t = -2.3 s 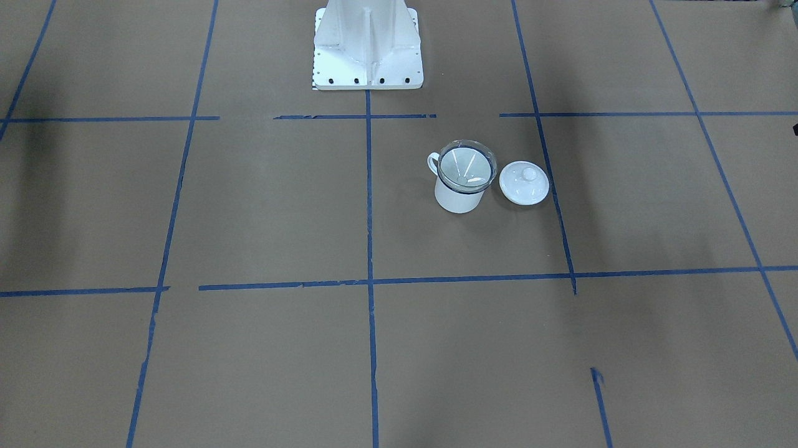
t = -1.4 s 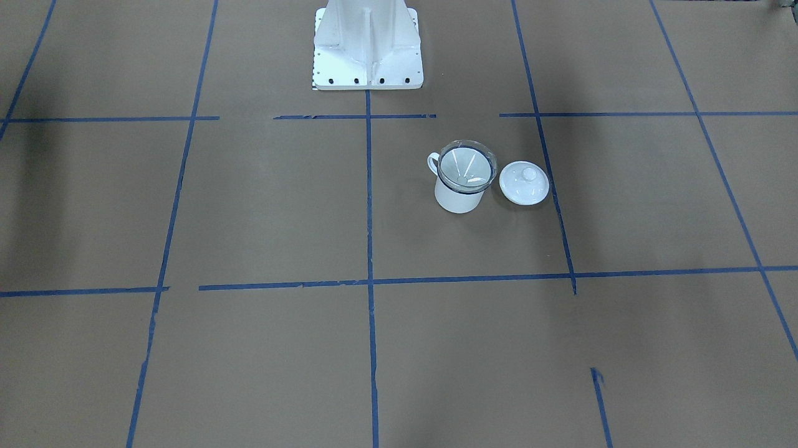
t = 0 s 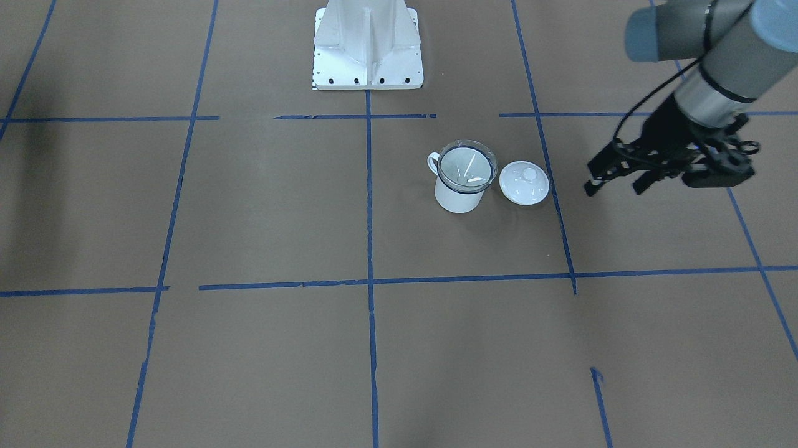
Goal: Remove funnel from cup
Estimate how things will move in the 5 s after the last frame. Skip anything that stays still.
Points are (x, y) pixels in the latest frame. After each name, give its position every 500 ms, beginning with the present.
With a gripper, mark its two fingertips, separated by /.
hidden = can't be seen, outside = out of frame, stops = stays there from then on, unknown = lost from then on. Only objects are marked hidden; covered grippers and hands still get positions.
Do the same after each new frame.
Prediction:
clear plastic funnel: (466, 168) (466, 168) (466, 168) (468, 166) (469, 164) (478, 176) (500, 214) (523, 252) (531, 288) (530, 324) (528, 354)
robot's left gripper: (638, 191)/(594, 193) (509, 180)/(467, 186) (470, 167)/(429, 174) (461, 167)/(426, 173) (444, 171)/(439, 171) (444, 159)/(443, 159) (457, 148)/(456, 148) (500, 216)/(498, 216) (529, 335)/(529, 335) (532, 359)/(531, 360) (523, 354)/(523, 354)

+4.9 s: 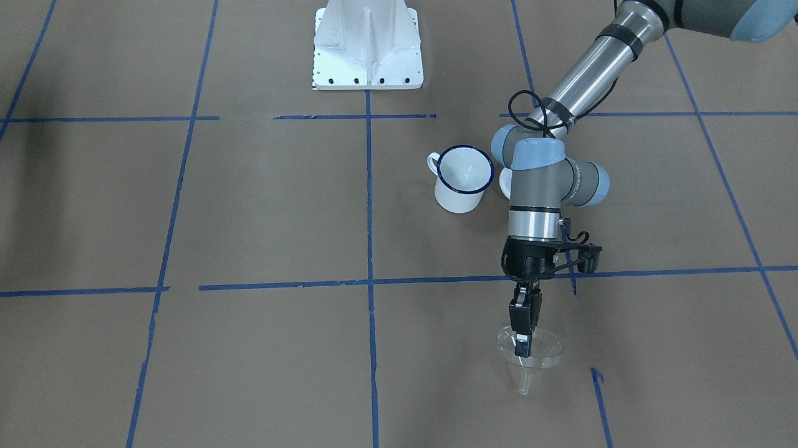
white lid with knob: (524, 183) (524, 183) (524, 183) (524, 183) (524, 183) (524, 183) (524, 183) (524, 183) (524, 183) (524, 179) (528, 163)
robot's left gripper: (524, 355)/(524, 355) (524, 350)/(522, 352) (527, 319)/(505, 324) (545, 254)/(505, 261) (576, 190)/(530, 195) (575, 184)/(532, 189) (559, 184)/(520, 187) (547, 173)/(510, 176) (541, 174)/(509, 177) (532, 175)/(513, 177) (530, 167)/(516, 169)

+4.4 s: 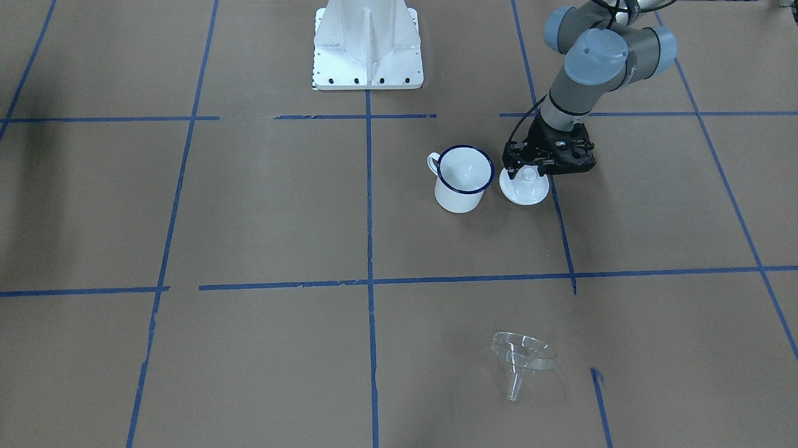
white lid with knob: (524, 183) (527, 167) (528, 152) (503, 159) (478, 166) (468, 167) stops
robot's left gripper: (536, 174)/(510, 177) (529, 171)/(515, 173) (537, 139)/(522, 141) (497, 136)/(481, 139) (480, 156)/(464, 160) (476, 157)/(461, 161) (477, 156)/(461, 160) (474, 154)/(458, 158) (473, 152)/(458, 156) (475, 152)/(457, 156) (495, 147)/(452, 155)

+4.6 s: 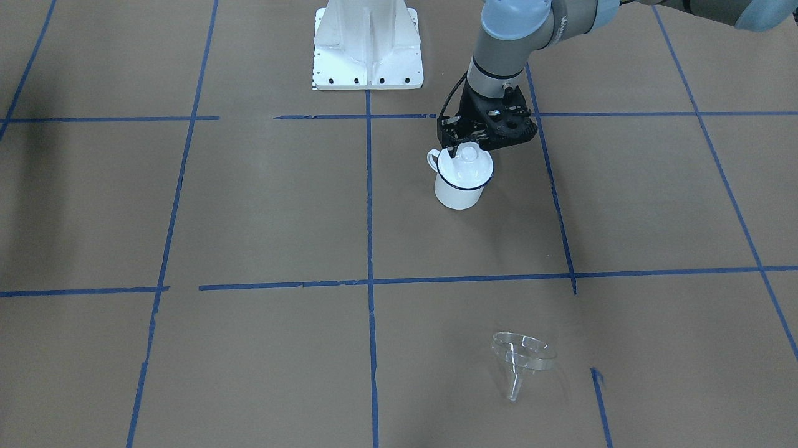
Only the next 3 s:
robot's left gripper: (480, 150)/(453, 157) (513, 152)/(469, 158) (680, 178)/(627, 173) outside outside outside outside

